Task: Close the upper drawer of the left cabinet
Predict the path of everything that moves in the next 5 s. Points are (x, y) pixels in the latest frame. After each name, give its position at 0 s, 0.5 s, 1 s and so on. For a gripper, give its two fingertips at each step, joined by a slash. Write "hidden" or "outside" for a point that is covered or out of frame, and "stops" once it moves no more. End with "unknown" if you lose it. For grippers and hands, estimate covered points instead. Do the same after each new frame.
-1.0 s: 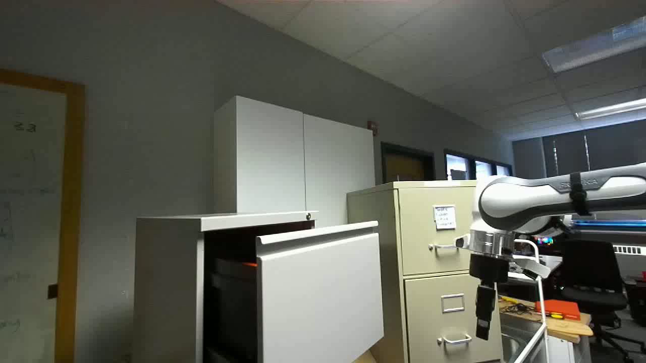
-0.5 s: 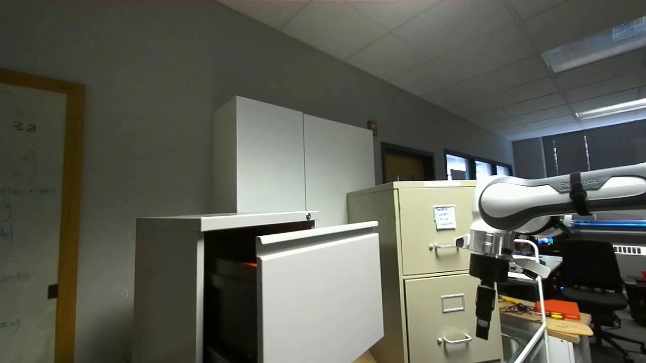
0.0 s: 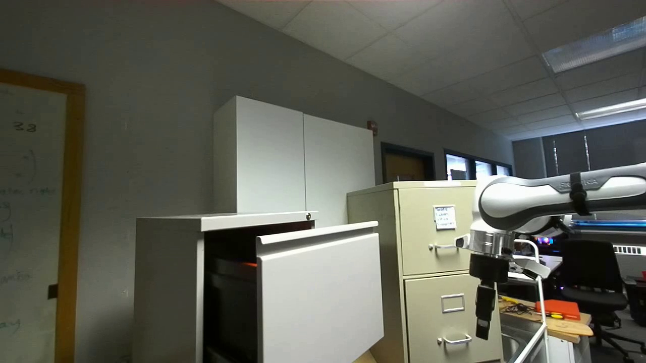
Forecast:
light gray cabinet drawer: (303, 296) (303, 296) (303, 296) (303, 296) (303, 296) (303, 296) (302, 296) (294, 296) (284, 295) (276, 294) (270, 293)
gripper: (486, 329)/(484, 338) (486, 330)/(484, 339) (469, 320)/(464, 330) (427, 295)/(421, 305) (396, 282)/(391, 288) (366, 269)/(366, 269) (346, 253)/(346, 253) (335, 252)/(335, 252) (334, 253)/(334, 253) (343, 261)/(343, 261) (337, 258)/(337, 258)

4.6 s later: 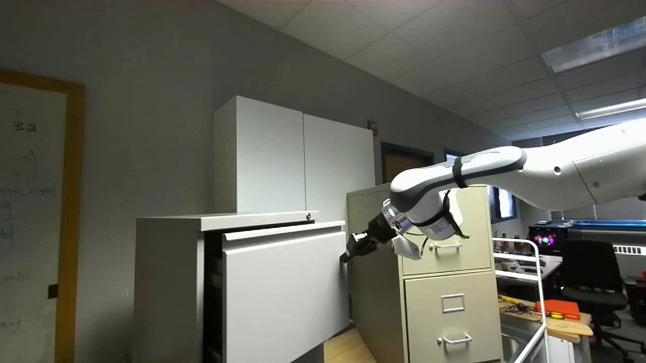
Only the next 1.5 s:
light gray cabinet drawer: (275, 293) (268, 292) (262, 291) (257, 290)
gripper: (343, 261)/(343, 261) (335, 258)/(335, 258) (318, 257)/(318, 257) (312, 257)/(312, 256)

